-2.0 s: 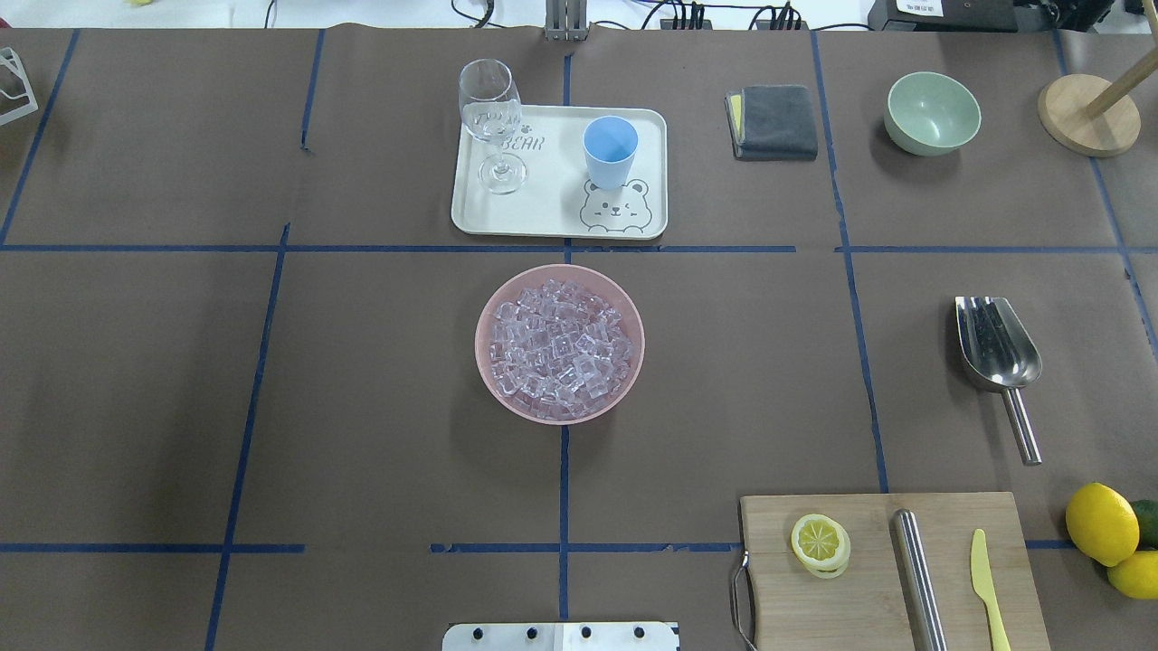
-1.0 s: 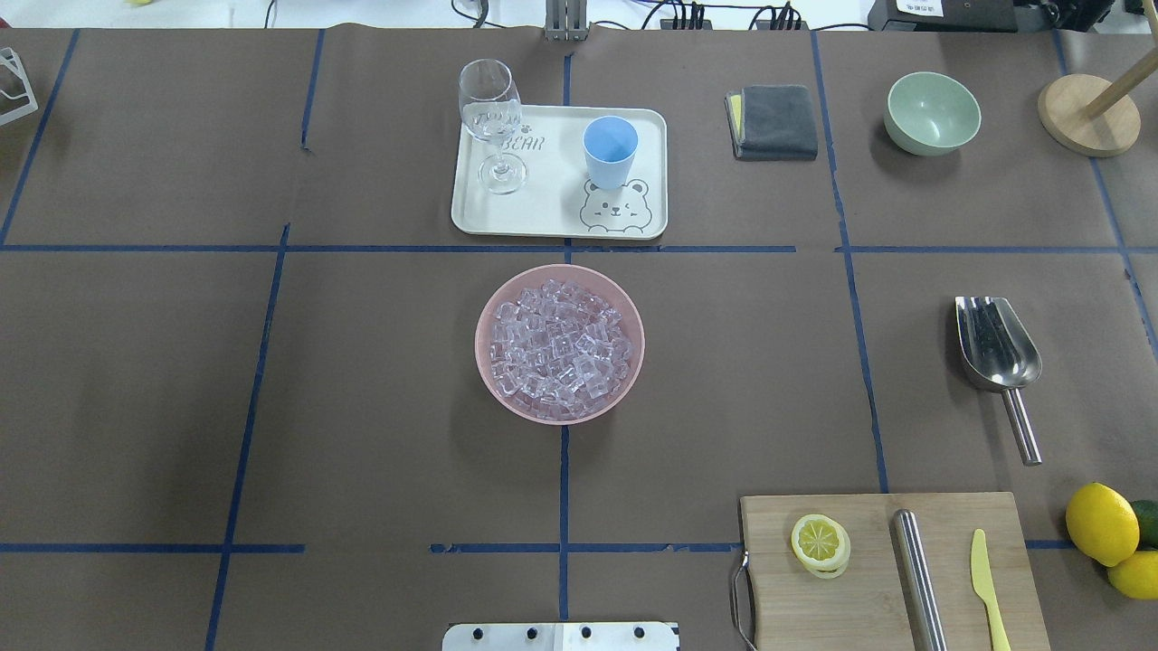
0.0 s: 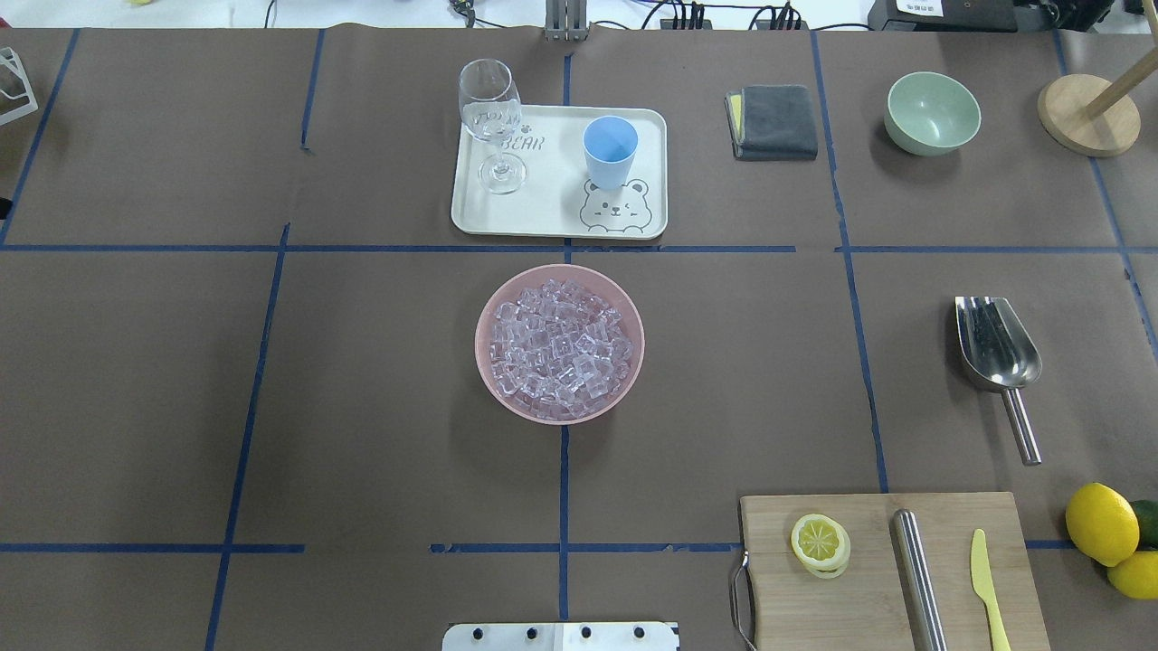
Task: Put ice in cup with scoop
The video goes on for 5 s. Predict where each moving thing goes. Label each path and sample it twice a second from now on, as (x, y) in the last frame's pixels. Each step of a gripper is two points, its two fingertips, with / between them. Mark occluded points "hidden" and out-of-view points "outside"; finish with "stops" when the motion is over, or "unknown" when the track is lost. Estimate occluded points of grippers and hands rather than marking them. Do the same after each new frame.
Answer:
metal ice scoop: (1001, 362) (1001, 362) (1001, 362) (1001, 362) (1001, 362) (1001, 362) (1011, 337) (1022, 310) (1033, 283) (1059, 215) (1082, 144)
robot's left gripper: (18, 178)/(57, 216) (116, 181)/(145, 229) (140, 190)/(164, 240) (168, 199)/(191, 251) (174, 198)/(199, 251) (175, 198)/(199, 251) (173, 200)/(196, 253) (174, 197)/(197, 251) (177, 194)/(201, 249) stops
robot's right gripper: outside (1076, 252)/(1137, 262) (1019, 307)/(1080, 312) (964, 377)/(1030, 382) (973, 397)/(1041, 402) (968, 410)/(1034, 414) (968, 416)/(1018, 418) (984, 417)/(1000, 417) (1003, 360)/(1019, 362) (1045, 254)/(1061, 255) (1065, 219)/(1082, 215)

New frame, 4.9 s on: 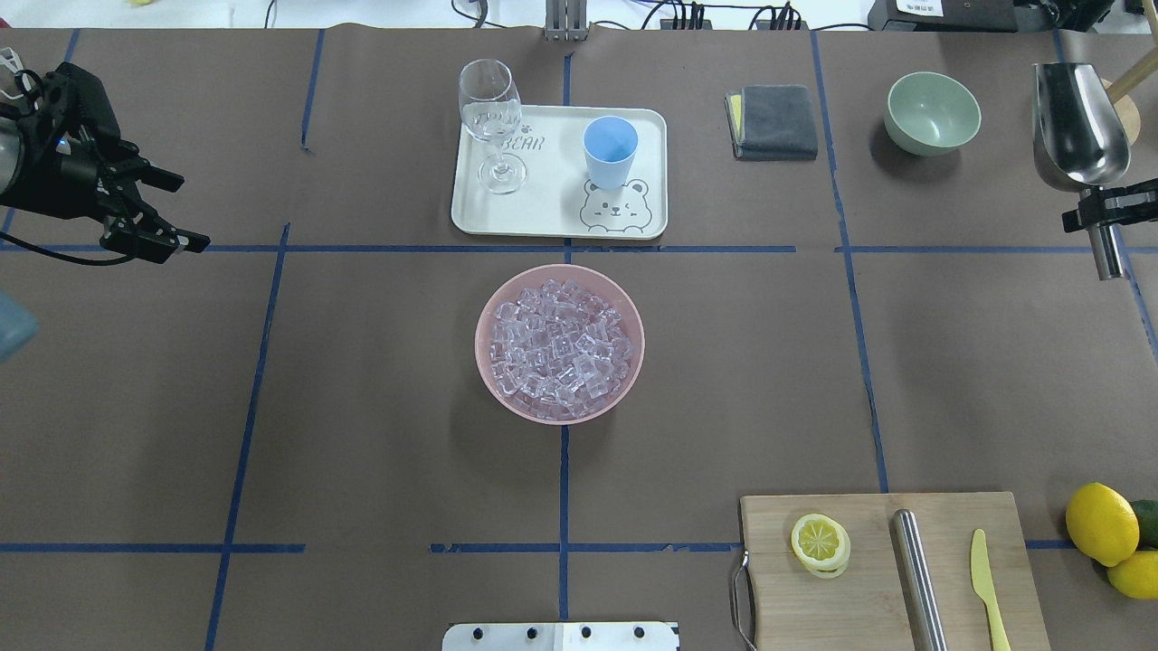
metal ice scoop: (1084, 146) (1052, 140) (932, 203) (883, 227) (834, 252) (798, 276) (776, 302) (754, 328) (735, 315) (712, 305) (687, 320)
robot's left gripper: (182, 188)/(206, 244) (190, 193)/(212, 249) (290, 220)/(307, 278) (405, 270)/(419, 332) (422, 295)/(432, 356) (452, 303)/(456, 366) (468, 315)/(470, 379) stops
robot's right gripper: (1065, 222)/(1081, 219) (1037, 189)/(1051, 178) (983, 257)/(991, 243) (918, 289)/(924, 273) (882, 299)/(887, 282) (878, 306)/(882, 288) (873, 329)/(877, 309) (835, 342)/(837, 323) (790, 332)/(791, 313) (770, 308)/(770, 289) (747, 313)/(746, 295)

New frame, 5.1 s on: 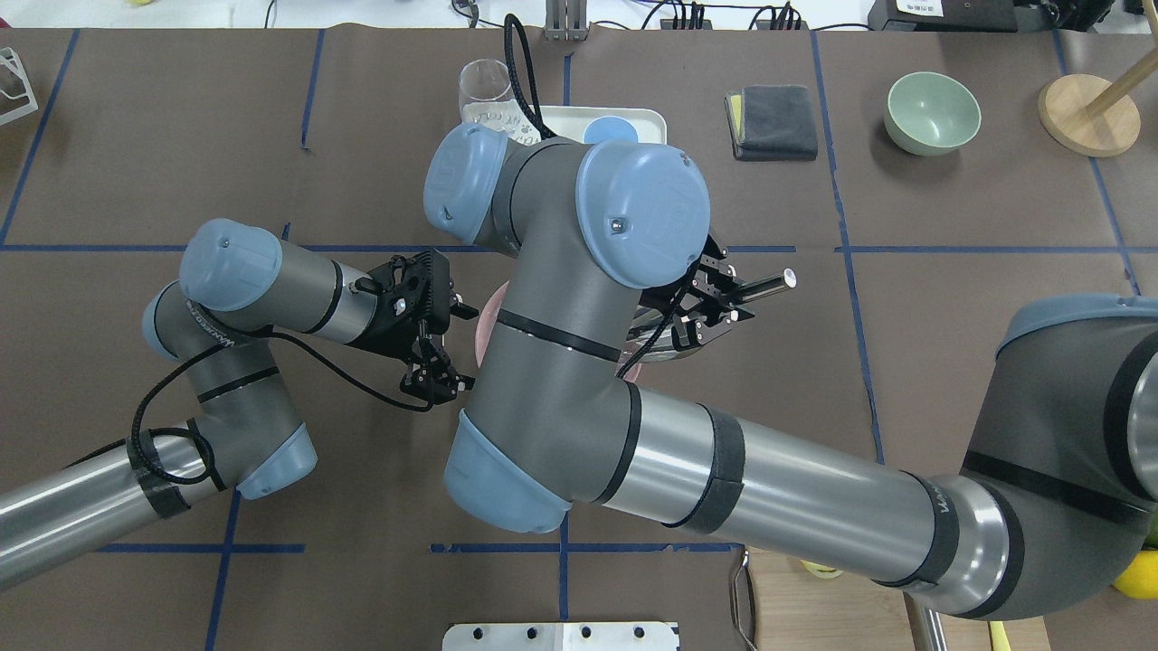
metal ice scoop: (684, 324) (679, 336) (672, 338) (662, 338) (639, 337) (621, 343) (610, 350) (608, 361) stops
robot's right gripper: (746, 315)/(745, 297) (747, 326)/(744, 307) (742, 329)/(739, 310) (731, 326)/(728, 307) (703, 323)/(701, 305) (686, 335)/(684, 317) (686, 341)/(683, 324) (687, 349)/(685, 332) (680, 350)/(678, 333) (671, 359)/(669, 342) (677, 370)/(676, 354)

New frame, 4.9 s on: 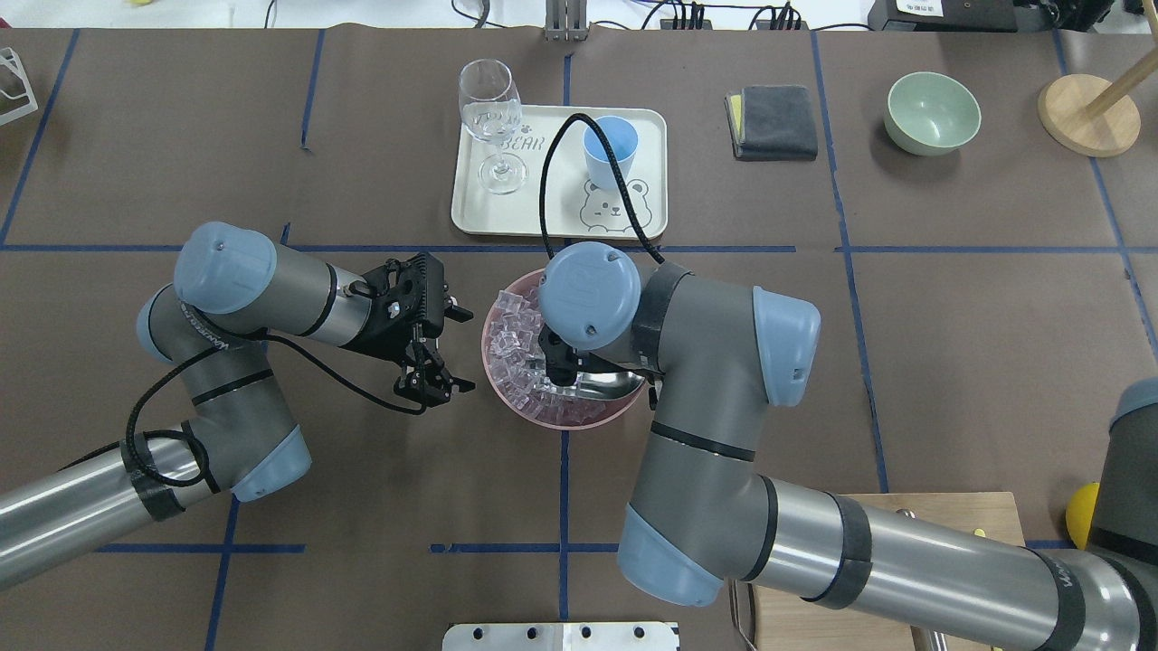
metal ice scoop: (610, 369) (615, 353) (618, 324) (618, 287) (638, 241) (724, 182) (733, 163) (686, 147) (677, 141) stops
robot's left gripper: (468, 321)/(469, 385) (469, 320)/(470, 384) (467, 318)/(468, 382) (461, 310)/(462, 374) (425, 283)/(429, 348) (350, 211)/(370, 272) (238, 142)/(271, 199) (149, 101)/(191, 156) (120, 88)/(167, 142) (106, 86)/(155, 139) (101, 84)/(151, 137)
robot's right gripper: (676, 370)/(675, 353) (685, 362)/(685, 345) (683, 346)/(684, 330) (684, 316)/(686, 300) (707, 283)/(712, 267) (791, 243)/(800, 229) (786, 222)/(796, 209) (734, 197)/(744, 184) (721, 200)/(731, 188) (733, 201)/(743, 189) (730, 189)/(739, 177)

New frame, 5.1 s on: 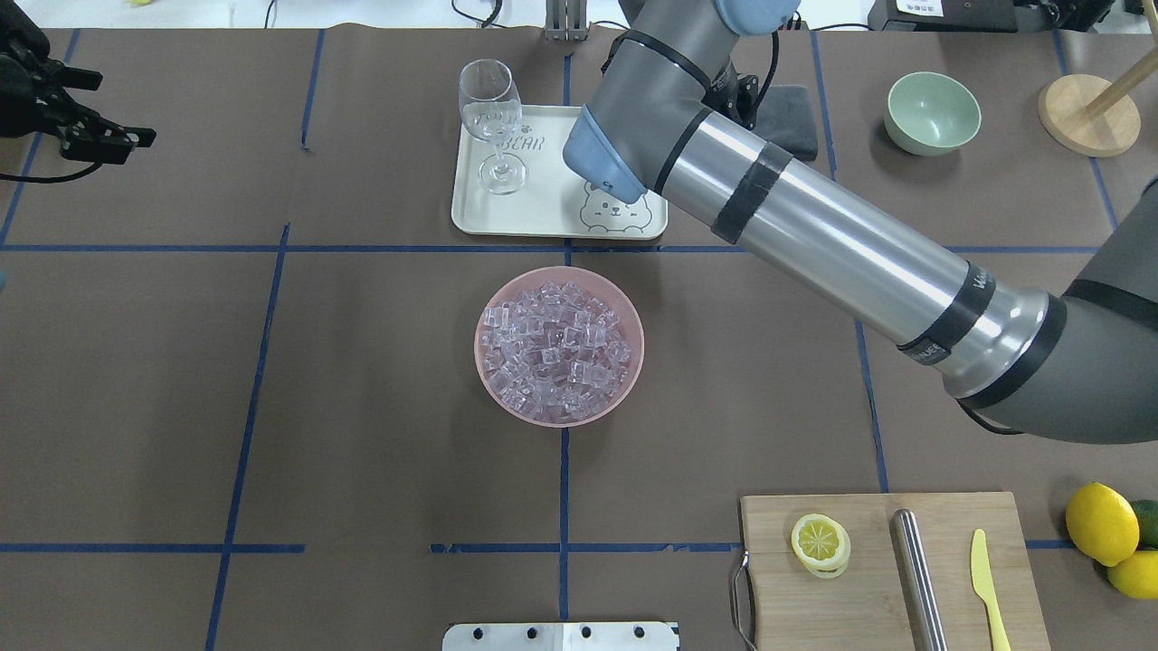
metal ice scoop: (682, 139) (688, 139) (691, 139) (693, 136) (695, 131) (698, 127) (701, 123) (727, 114) (802, 106) (944, 72) (1031, 59)
robot's left gripper: (101, 84)/(150, 137) (101, 84)/(151, 137) (101, 85)/(150, 138) (101, 85)/(150, 139) (101, 86)/(150, 139) (101, 86)/(150, 140) (101, 86)/(150, 140) (97, 91)/(146, 144) (88, 106)/(137, 158) (78, 117)/(128, 167) (23, 132)/(80, 178)
robot's right gripper: (731, 185)/(741, 173) (745, 175)/(753, 162) (755, 171)/(763, 157) (759, 159)/(766, 144) (763, 151)/(770, 136) (769, 143)/(775, 127) (786, 134)/(792, 118) (809, 127)/(813, 110) (865, 142)/(872, 126) (1013, 132)/(1025, 116) (1079, 139)/(1097, 128)

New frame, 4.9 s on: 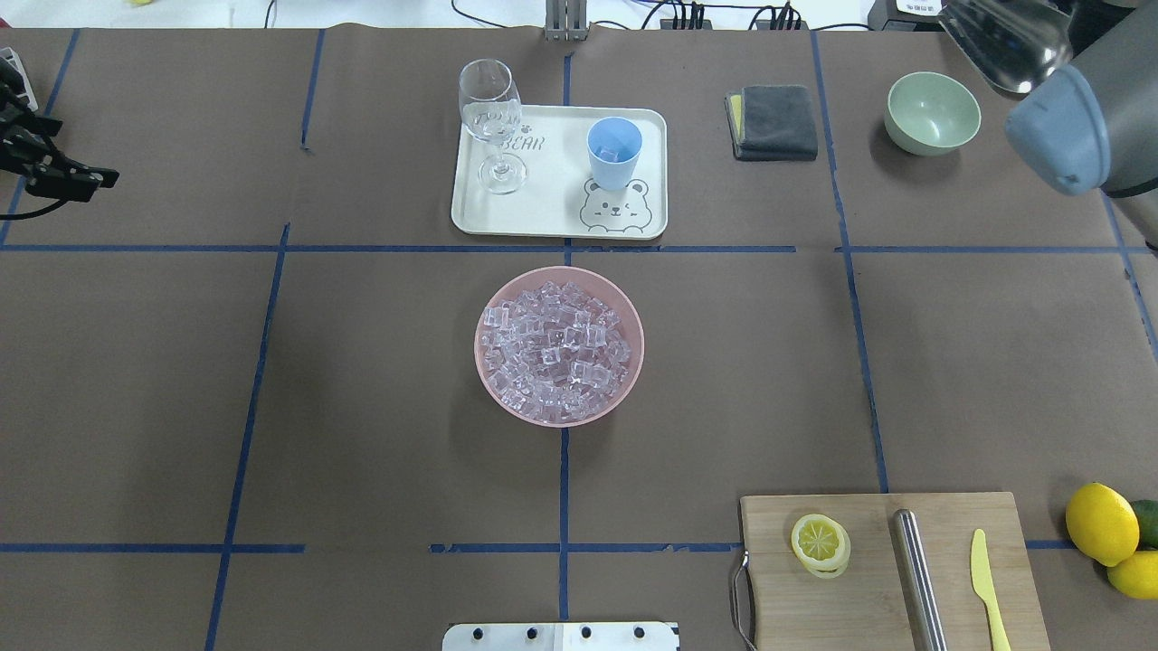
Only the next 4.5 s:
metal ice scoop: (1024, 54) (1072, 103) (1099, 206) (1065, 270) (1039, 321) (1031, 344) (1026, 360) stops
robot's left gripper: (35, 132)/(90, 178) outside/(17, 165) outside outside outside outside outside outside outside outside
robot's right gripper: (1077, 135)/(1094, 124) (1091, 182)/(1109, 174) (1101, 280)/(1119, 276) (1063, 349)/(1080, 347) (1032, 393)/(1049, 393) (1024, 414)/(1041, 415) (1017, 416)/(1054, 417) (1008, 378)/(1079, 381) (1079, 292)/(1152, 295) outside

